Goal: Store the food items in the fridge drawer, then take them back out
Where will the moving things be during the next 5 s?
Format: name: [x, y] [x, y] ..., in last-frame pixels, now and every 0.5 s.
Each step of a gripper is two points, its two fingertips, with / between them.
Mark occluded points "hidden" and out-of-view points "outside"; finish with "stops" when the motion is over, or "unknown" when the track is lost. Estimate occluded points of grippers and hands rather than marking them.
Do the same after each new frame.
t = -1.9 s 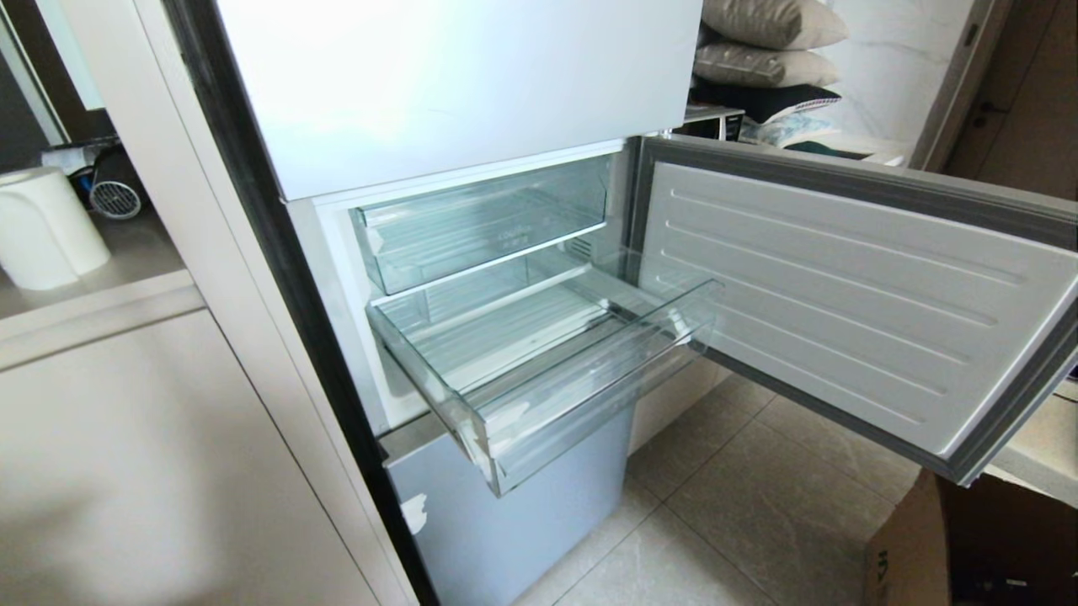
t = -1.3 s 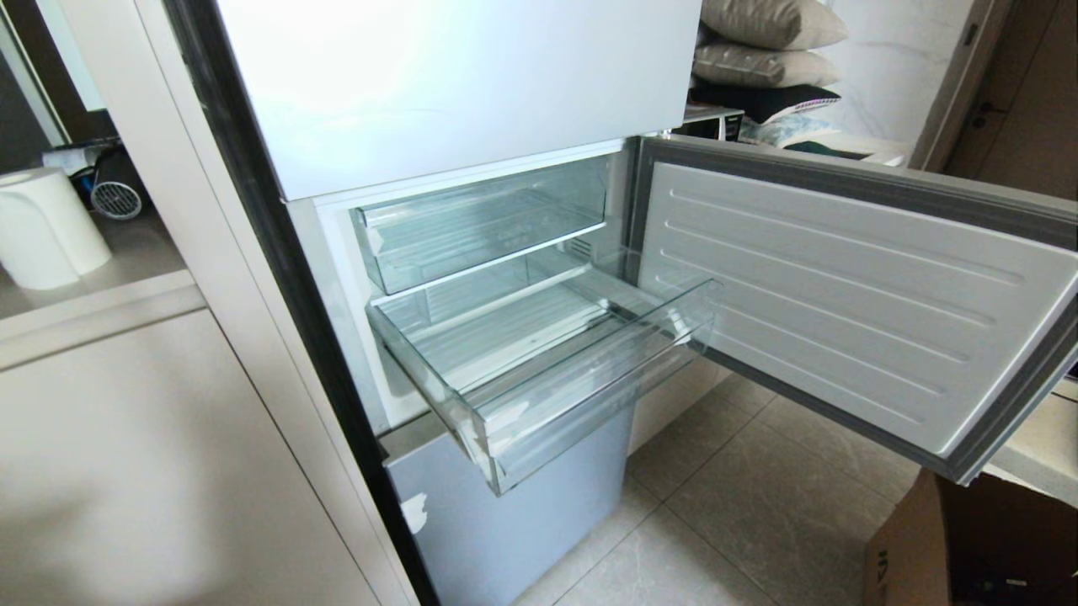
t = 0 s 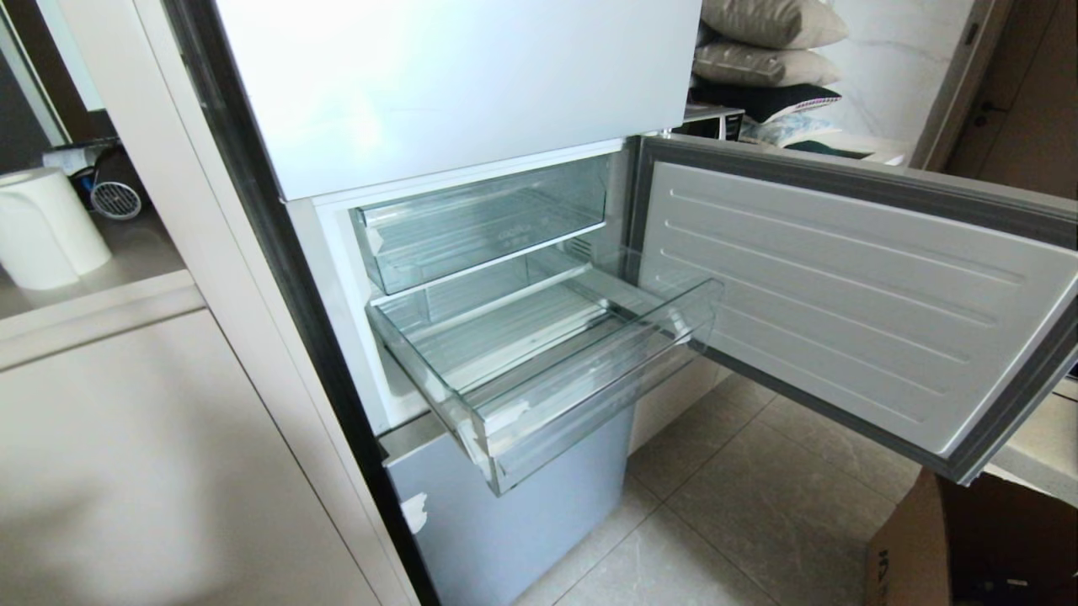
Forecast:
small orange pumpkin: hidden hidden hidden hidden hidden hidden hidden hidden hidden [953, 420] [741, 281]
robot's right gripper: outside outside outside outside outside outside outside outside outside [918, 384]/[965, 383] [717, 258]/[753, 260]

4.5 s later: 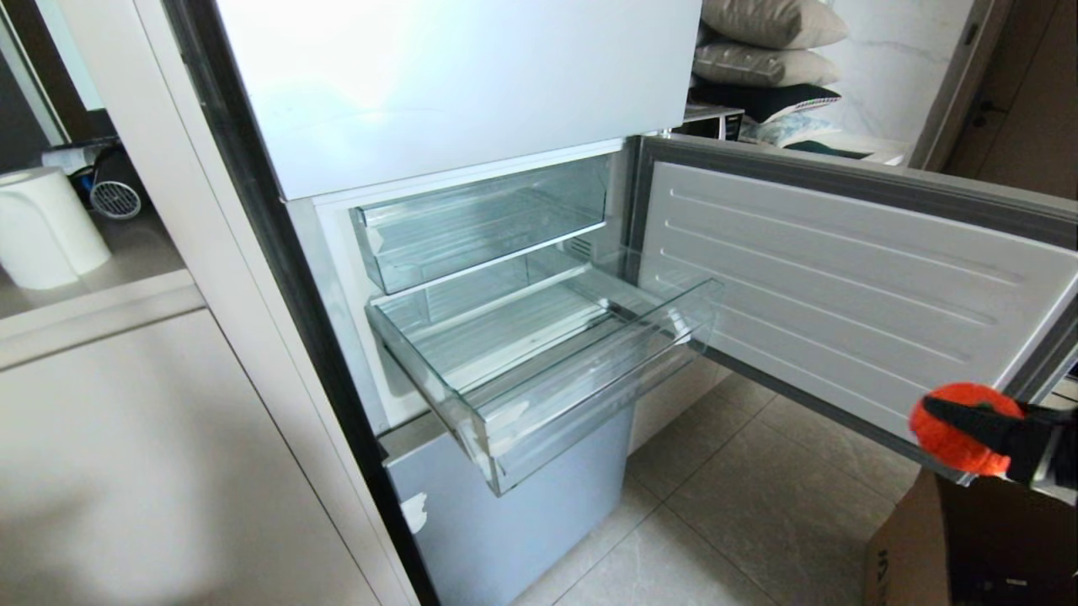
small orange pumpkin: [967, 429] [755, 290] [641, 253] [604, 259] [597, 283] [586, 329] [563, 297] [567, 306] stops
robot's right gripper: [932, 393]/[980, 393] [729, 263]/[765, 265] [616, 228]/[654, 223] [580, 238]/[618, 231] [572, 261]/[609, 254] [569, 263]/[617, 255] [595, 219]/[634, 216] [717, 313]/[719, 312] [973, 484]/[981, 486] outside outside

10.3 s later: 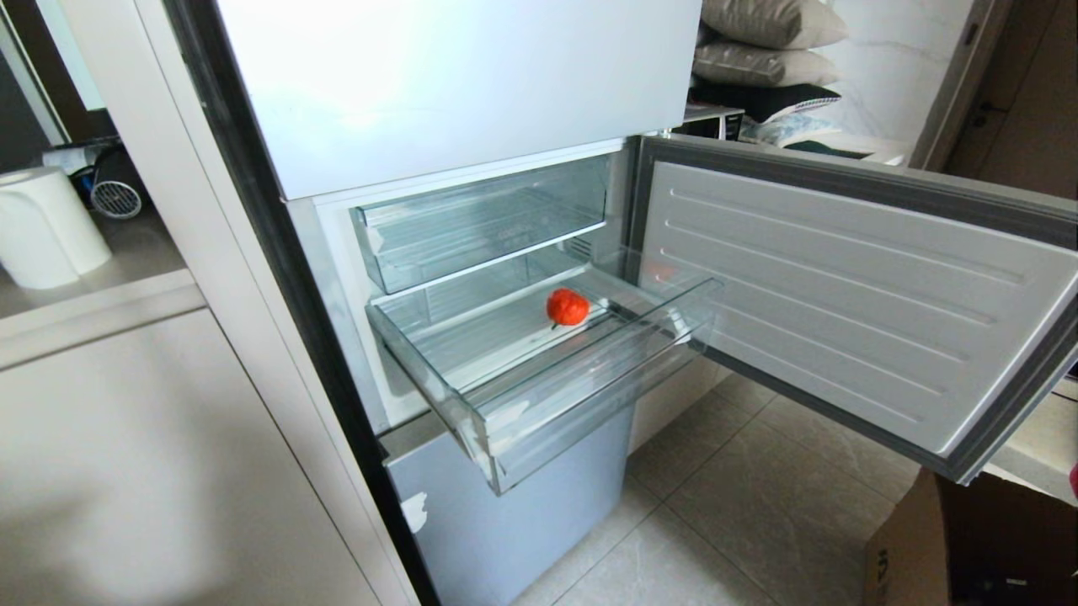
small orange pumpkin: [568, 306] [651, 311] [792, 335] [825, 342] [830, 343] [830, 343] [830, 343] hidden hidden [830, 343] [830, 343]
red apple: [1076, 481] [1076, 481] [1075, 483] [1055, 448] [967, 402] [846, 353] [776, 338] [768, 357] [772, 370] [787, 364] [799, 372]
clear plastic fridge drawer: [537, 353] [631, 353] [783, 377] [816, 385] stops
fridge door with gray seal: [856, 298] [946, 318] [1021, 335] [1038, 339] stops
robot's right gripper: outside outside outside [1070, 421]/outside [900, 340]/[950, 351] [786, 299]/[833, 307] [745, 317]/[787, 323] [737, 338]/[781, 342] [741, 330]/[800, 336] [784, 308]/[838, 314] [904, 395]/[906, 395]

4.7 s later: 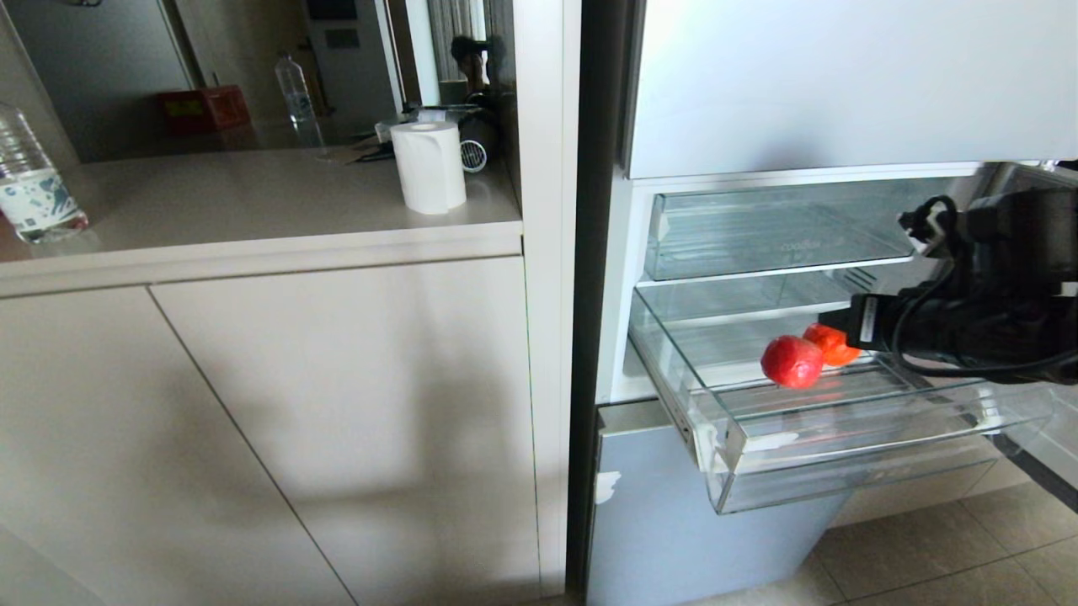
small orange pumpkin: [830, 343] [830, 343] [830, 343] [794, 316] [762, 292] [751, 283] [741, 275] [734, 269] stops
red apple: [792, 362] [802, 375] [802, 375] [766, 339] [733, 307] [726, 297] [719, 288] stops
clear plastic fridge drawer: [820, 387] [820, 387] [820, 387] [797, 356] [776, 327] [768, 320] [761, 313] stops
robot's right gripper: [820, 312]/[864, 317] [921, 447]/[924, 447] [888, 501]/[890, 501] [797, 434]/[799, 434] [718, 357]/[720, 358] [707, 366]/[708, 366] [799, 412]/[801, 413] [963, 473]/[965, 473] outside outside outside

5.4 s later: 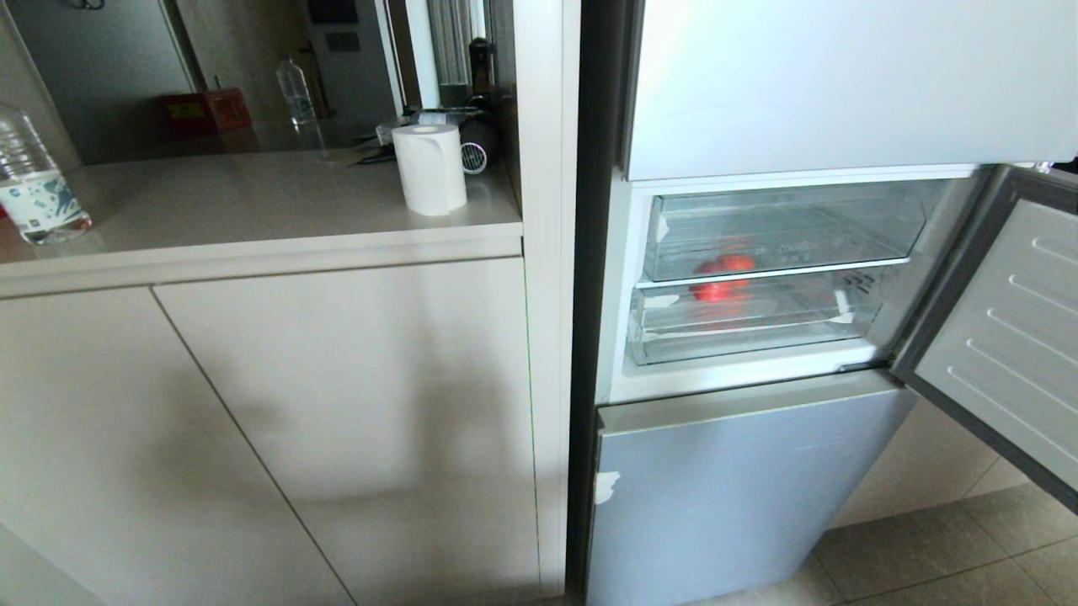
small orange pumpkin: [734, 269] [689, 265] [643, 261] [573, 261] [500, 261] [490, 261] stops
red apple: [714, 281] [668, 278] [623, 275] [554, 277] [481, 279] [472, 279] stops
clear plastic fridge drawer: [756, 308] [704, 305] [652, 302] [579, 304] [502, 306] [492, 306] stops
fridge door with gray seal: [1041, 340] [1016, 335] [990, 331] [933, 317] [871, 303] [862, 301] stops

